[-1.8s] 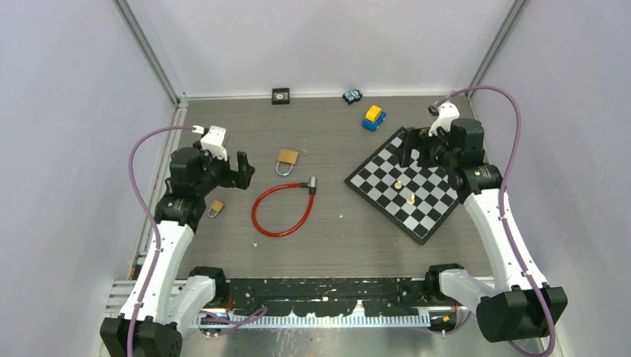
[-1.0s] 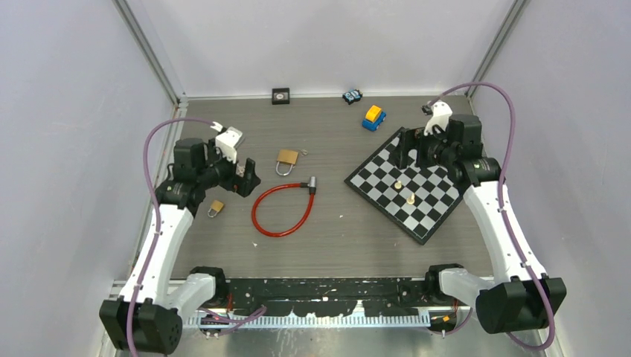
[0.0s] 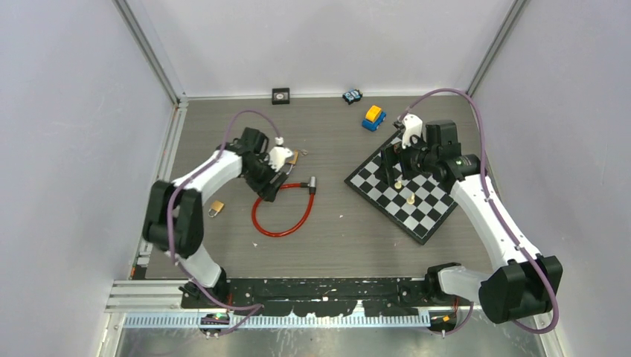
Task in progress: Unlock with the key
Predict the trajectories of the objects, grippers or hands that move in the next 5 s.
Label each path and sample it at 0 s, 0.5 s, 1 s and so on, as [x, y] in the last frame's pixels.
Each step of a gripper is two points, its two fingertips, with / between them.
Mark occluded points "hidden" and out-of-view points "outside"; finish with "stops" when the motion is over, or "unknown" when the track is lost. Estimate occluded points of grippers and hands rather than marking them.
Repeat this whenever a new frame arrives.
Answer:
red cable lock: [284, 207] [286, 212] [287, 216] stops
small silver keys on a ring: hidden hidden hidden [241, 172] [241, 172] [241, 172] [247, 169] [248, 168] [250, 167] [260, 165] [271, 163]
robot's left gripper: [262, 187]/[274, 199] [282, 187]/[287, 193] [282, 197]/[288, 208] [234, 157]/[250, 164] [238, 167]/[248, 170] [242, 170]/[246, 171] [246, 168]/[248, 168] [249, 163]/[251, 164] [248, 165]/[255, 166] [252, 164]/[252, 164] [255, 167]/[255, 167]

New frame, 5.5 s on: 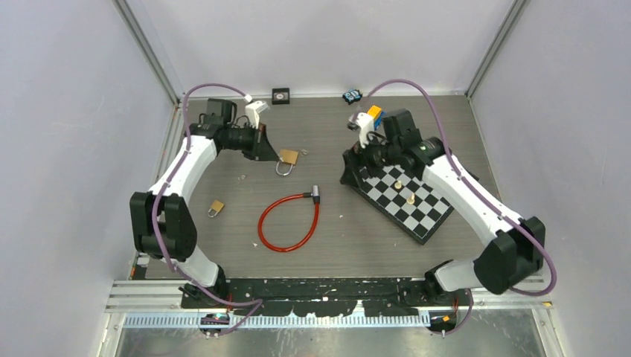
small silver keys on a ring: [281, 161] [322, 170] [327, 167] [326, 169] [325, 170] [327, 177] [324, 160] [323, 148] [324, 150] [326, 157] [328, 160]
robot's left gripper: [279, 157]/[279, 158] [323, 167]/[323, 167] [325, 164]/[325, 164] [325, 166]/[325, 166] [324, 166]/[324, 166] [318, 160]/[321, 163] [316, 166]/[319, 173] [326, 159]/[327, 162] [324, 163]/[325, 164] [319, 159]/[321, 162] [322, 160]/[324, 167]
robot's right gripper: [343, 181]/[358, 164] [321, 178]/[328, 165] [324, 181]/[327, 174] [325, 178]/[329, 168] [326, 171]/[327, 169] [328, 172]/[328, 171] [326, 156]/[327, 156] [322, 151]/[322, 151] [324, 154]/[324, 154] [328, 164]/[328, 164] [329, 165]/[329, 165]

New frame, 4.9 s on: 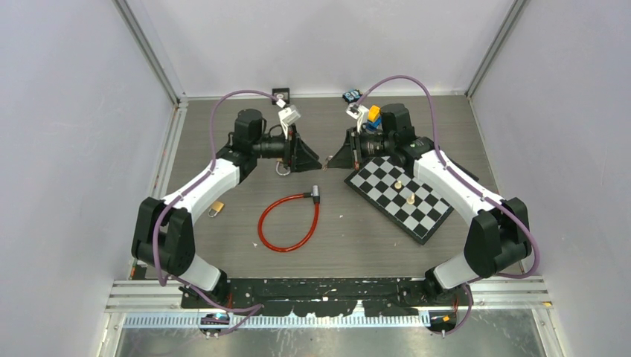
small silver keys on a ring: [328, 161] [327, 160] [327, 159] [327, 161] [325, 173] [323, 186] [322, 195] [322, 196] [323, 197] [324, 197] [335, 193]
robot's left gripper: [319, 158]/[322, 165] [323, 161]/[325, 167] [325, 166]/[325, 167] [325, 167]/[325, 168] [320, 180]/[321, 180] [319, 194]/[319, 194] [320, 195]/[320, 195] [320, 195]/[320, 196] [320, 195]/[320, 196] [320, 196]/[320, 196] [313, 184]/[317, 202]
robot's right gripper: [329, 165]/[329, 165] [328, 165]/[328, 165] [327, 164]/[327, 164] [328, 165]/[328, 165] [335, 183]/[338, 180] [332, 184]/[334, 178] [322, 191]/[324, 184] [321, 192]/[322, 187] [321, 193]/[321, 191] [322, 193]/[322, 193] [328, 190]/[328, 190]

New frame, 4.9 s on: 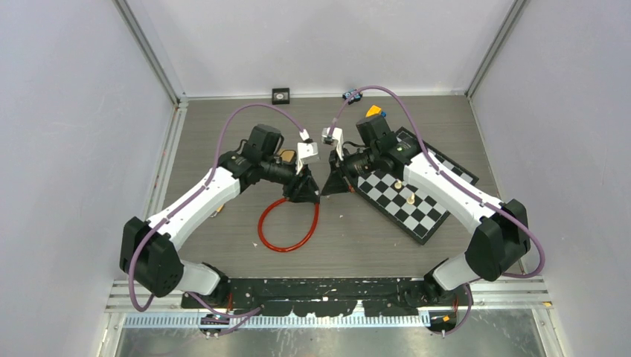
red cable lock: [289, 220] [289, 220] [289, 220] [287, 220] [274, 222] [265, 224] [266, 224] [269, 219] [279, 210] [296, 214] [302, 213]
small silver keys on a ring: [324, 197] [361, 182] [372, 172] [372, 172] [371, 172] [370, 173] [370, 173] [370, 174] [367, 178] [357, 190] [351, 206]
robot's left gripper: [318, 190]/[320, 200] [301, 179]/[310, 198] [299, 184]/[314, 197] [310, 189]/[322, 201] [309, 197]/[313, 209] [295, 199]/[300, 224] [290, 214]/[299, 229] [293, 217]/[299, 225] [295, 226]/[296, 228] [303, 233]/[302, 236] [307, 230]/[306, 233]
robot's right gripper: [323, 192]/[323, 192] [355, 174]/[355, 174] [370, 164]/[370, 164] [370, 164]/[370, 164] [370, 164]/[370, 164] [370, 165]/[370, 165] [370, 165]/[370, 165] [370, 166]/[370, 166] [369, 166]/[369, 166] [358, 180]/[358, 180] [348, 202]/[348, 202]

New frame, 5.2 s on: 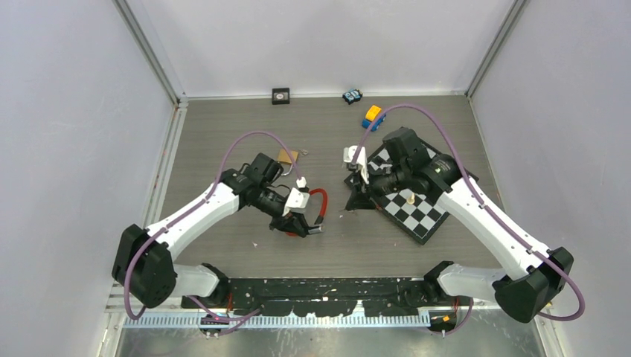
small silver keys on a ring: [349, 211] [333, 212] [322, 214] [318, 220] [313, 224] [307, 227] [300, 231] [299, 238] [300, 243] stops
robot's right gripper: [346, 206]/[346, 206] [338, 208]/[338, 208] [332, 208]/[332, 208] [325, 211]/[325, 211] [325, 213]/[325, 213] [321, 210]/[321, 210] [316, 213]/[316, 213] stops

